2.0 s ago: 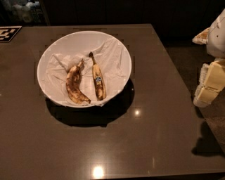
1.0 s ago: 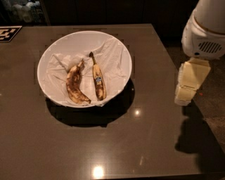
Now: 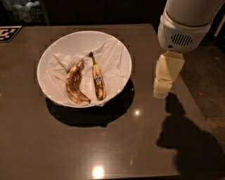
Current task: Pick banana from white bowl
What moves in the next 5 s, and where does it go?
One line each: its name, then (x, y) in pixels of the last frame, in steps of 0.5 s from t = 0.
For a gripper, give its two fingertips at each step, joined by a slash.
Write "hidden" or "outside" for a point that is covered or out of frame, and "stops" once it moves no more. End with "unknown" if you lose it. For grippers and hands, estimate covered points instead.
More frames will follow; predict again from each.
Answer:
robot gripper: (160, 96)/(164, 37) (151, 91)/(158, 34) (143, 86)/(152, 32) (130, 82)/(144, 32) (121, 83)/(139, 34) (115, 87)/(134, 37) (109, 90)/(130, 40) (105, 94)/(125, 43) (96, 95)/(120, 45) (85, 97)/(113, 49) (77, 99)/(107, 50)

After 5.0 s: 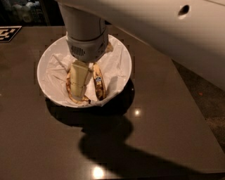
robot gripper: (77, 99)/(107, 50) (76, 98)/(105, 54) (81, 92)/(103, 64) (81, 91)/(103, 66) (84, 89)/(104, 69) (83, 89)/(105, 68) (83, 89)/(105, 69) (85, 89)/(106, 72) (87, 89)/(106, 74) (90, 89)/(107, 77) (93, 89)/(107, 80)

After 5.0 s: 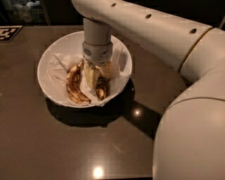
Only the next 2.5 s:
banana with blue sticker: (98, 78) (99, 77) (99, 75) (102, 70) (107, 67) (112, 65)
robot gripper: (93, 89)/(107, 80) (94, 87)/(106, 79) (95, 84)/(105, 76) (99, 79)/(108, 71) (105, 77)/(113, 68) (109, 76)/(116, 65)

